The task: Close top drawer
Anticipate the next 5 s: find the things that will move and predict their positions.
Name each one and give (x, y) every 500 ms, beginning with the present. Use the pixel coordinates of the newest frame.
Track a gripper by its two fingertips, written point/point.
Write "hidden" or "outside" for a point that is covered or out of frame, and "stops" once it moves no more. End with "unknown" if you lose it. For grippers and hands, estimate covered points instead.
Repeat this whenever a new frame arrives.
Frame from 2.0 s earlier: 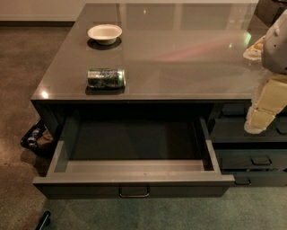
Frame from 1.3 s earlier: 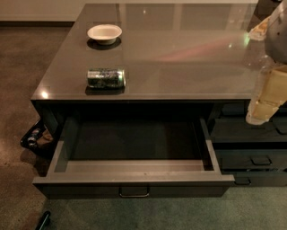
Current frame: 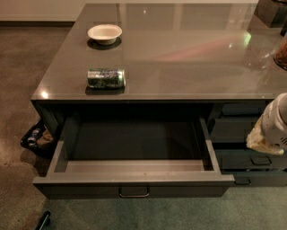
robot gripper: (248, 140)/(249, 145) (246, 155)/(247, 160) (244, 169)/(245, 174) (237, 182)/(238, 187) (221, 190)/(223, 196) (218, 192)/(220, 198) (208, 198)/(210, 204) (188, 202)/(190, 208) (175, 205)/(177, 212) (165, 200)/(167, 206) (157, 191)/(159, 198)

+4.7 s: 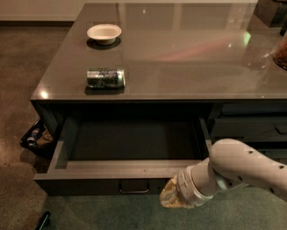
dark gray drawer with metal handle: (134, 153) (134, 150) (135, 149) (135, 147) (135, 142) (135, 137) (135, 137) (134, 136) (134, 134) (134, 132) (135, 130)
robot gripper: (161, 197)/(163, 204) (155, 188)/(157, 195) (154, 184)/(156, 190) (154, 181)/(156, 187) (154, 174)/(156, 180) (152, 167)/(154, 173) (148, 161)/(150, 166) (146, 155)/(148, 161) (145, 148)/(146, 153) (144, 142)/(146, 147) (145, 138)/(146, 143)

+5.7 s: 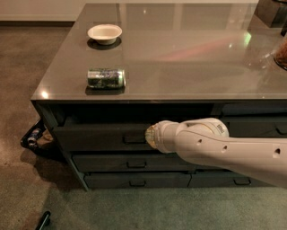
robot gripper: (146, 133)/(147, 138) (145, 127)/(146, 132) (143, 120)/(144, 126) (144, 118)/(145, 123) (149, 122)/(151, 128) (152, 127)/(152, 132) (149, 137)/(149, 142) (149, 144)/(150, 149) (149, 152)/(150, 157) (151, 145)/(152, 150) (152, 142)/(152, 147)

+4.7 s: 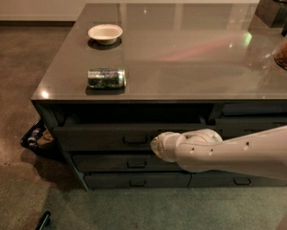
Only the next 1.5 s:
robot gripper: (152, 142)/(152, 147) (153, 142)/(154, 147) (151, 138)/(152, 143) (148, 135)/(149, 140)

